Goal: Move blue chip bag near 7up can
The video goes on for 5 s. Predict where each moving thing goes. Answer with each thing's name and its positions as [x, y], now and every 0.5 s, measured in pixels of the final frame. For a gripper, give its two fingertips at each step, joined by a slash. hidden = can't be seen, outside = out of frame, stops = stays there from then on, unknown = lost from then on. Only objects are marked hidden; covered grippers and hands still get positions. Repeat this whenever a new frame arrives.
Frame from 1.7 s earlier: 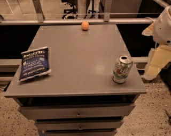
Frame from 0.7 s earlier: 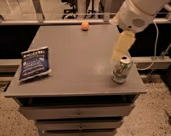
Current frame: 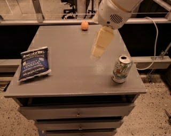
blue chip bag: [35, 64] [35, 64] [35, 64] [35, 64] [35, 64] [35, 64] [35, 62] [36, 60] [43, 57] [56, 53] [73, 50]
robot gripper: [94, 59]/[93, 20] [82, 62]/[82, 23] [63, 67]/[65, 30] [39, 73]/[45, 39] [32, 78]/[37, 47] [36, 77]/[41, 50] [41, 72]/[45, 57] [47, 66]/[47, 62] [55, 60]/[55, 56] [69, 52]/[68, 49] [87, 47]/[86, 44]

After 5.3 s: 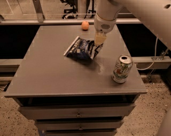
blue chip bag: [83, 49] [93, 48] [94, 49] [100, 49] [106, 48] [112, 48] [117, 48] [120, 51] [120, 53] [120, 55] [120, 56]
robot gripper: [98, 45]/[97, 42] [108, 44]/[108, 42] [110, 45]/[109, 42] [116, 45]/[115, 42] [123, 45]/[122, 42] [129, 45]/[128, 43] [134, 46]/[133, 44] [138, 51]/[136, 48] [139, 55]/[137, 52] [139, 57]/[137, 54] [138, 59]/[136, 56]

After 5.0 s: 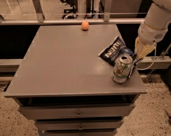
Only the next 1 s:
robot gripper: [138, 59]/[136, 56] [143, 63]/[132, 49] [151, 67]/[129, 39]

